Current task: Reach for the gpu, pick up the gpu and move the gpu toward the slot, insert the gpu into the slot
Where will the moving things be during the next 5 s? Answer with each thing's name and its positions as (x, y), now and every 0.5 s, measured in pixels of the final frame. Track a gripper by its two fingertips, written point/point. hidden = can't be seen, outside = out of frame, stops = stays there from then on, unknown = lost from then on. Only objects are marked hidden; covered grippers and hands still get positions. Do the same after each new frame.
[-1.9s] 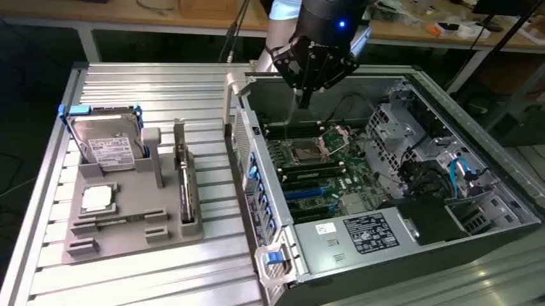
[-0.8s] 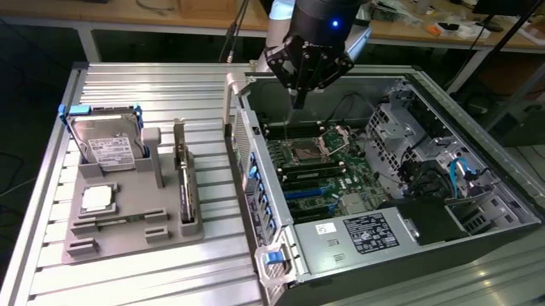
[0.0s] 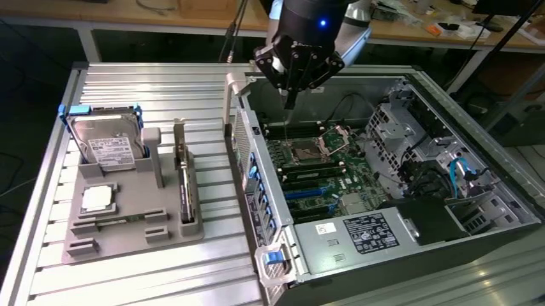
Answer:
gripper: (287, 105)/(287, 105) (279, 105)/(279, 105) (273, 106)/(273, 106) (267, 106)/(266, 106) (260, 106)/(259, 106) (252, 107)/(252, 107) (243, 107)/(242, 107) (235, 108)/(234, 108) (226, 108)/(225, 108) (219, 109)/(218, 109) (212, 109)/(212, 109)

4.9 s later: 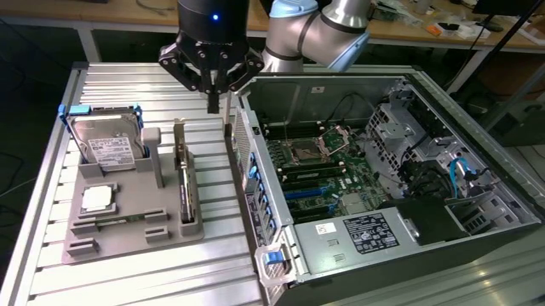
gripper: (213, 109)/(213, 109) (206, 109)/(206, 109) (200, 110)/(199, 110) (193, 110)/(192, 110) (185, 111)/(185, 111) (178, 111)/(177, 111) (172, 112)/(172, 112) (168, 112)/(168, 112) (168, 112)/(168, 112) (168, 112)/(168, 112) (178, 112)/(158, 112)

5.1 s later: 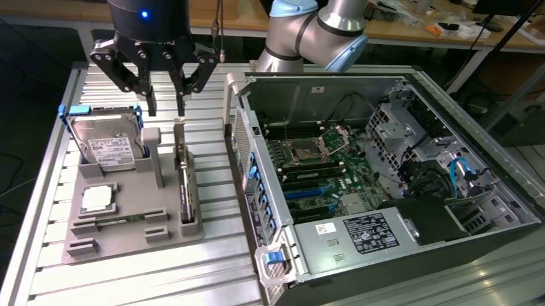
gripper: (180, 111)/(155, 112) (184, 111)/(151, 112) (184, 111)/(150, 113) (184, 111)/(150, 114) (184, 111)/(150, 114) (183, 111)/(150, 114) (183, 111)/(149, 114) (183, 112)/(149, 115) (183, 114)/(150, 117) (184, 116)/(150, 120) (184, 118)/(151, 122)

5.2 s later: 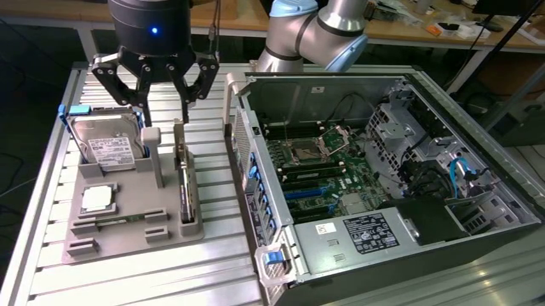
gripper: (184, 119)/(151, 123) (184, 125)/(152, 128) (185, 129)/(153, 132) (185, 134)/(154, 138) (188, 140)/(158, 144) (190, 145)/(160, 148) (190, 150)/(161, 154) (191, 156)/(162, 160) (193, 161)/(164, 166) (197, 165)/(168, 170) (198, 170)/(170, 174)

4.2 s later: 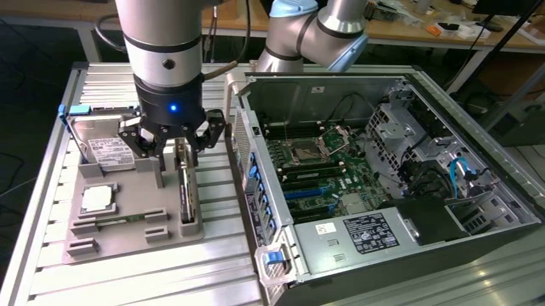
gripper: (195, 163)/(166, 167) (198, 167)/(169, 171) (198, 171)/(170, 175) (198, 174)/(171, 178) (198, 174)/(171, 178) (197, 176)/(169, 180) (196, 179)/(169, 183) stops

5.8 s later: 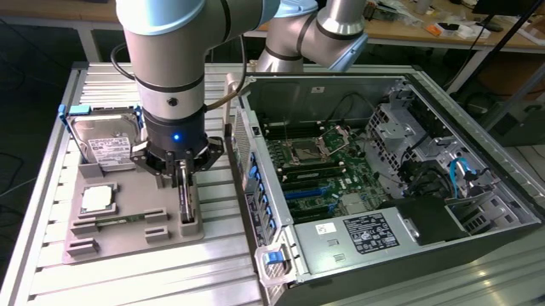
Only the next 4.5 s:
graphics card: (183, 176) (183, 176) (183, 176) (183, 176) (183, 176) (183, 176) (183, 174) (183, 171) (182, 166) (181, 161)
gripper: (192, 182)/(175, 183) (190, 182)/(177, 183) (190, 182)/(177, 183) (189, 182)/(178, 183) (189, 182)/(178, 183) (189, 182)/(178, 183) (189, 181)/(178, 182) (188, 176)/(178, 177) (188, 172)/(177, 173) (187, 167)/(176, 168)

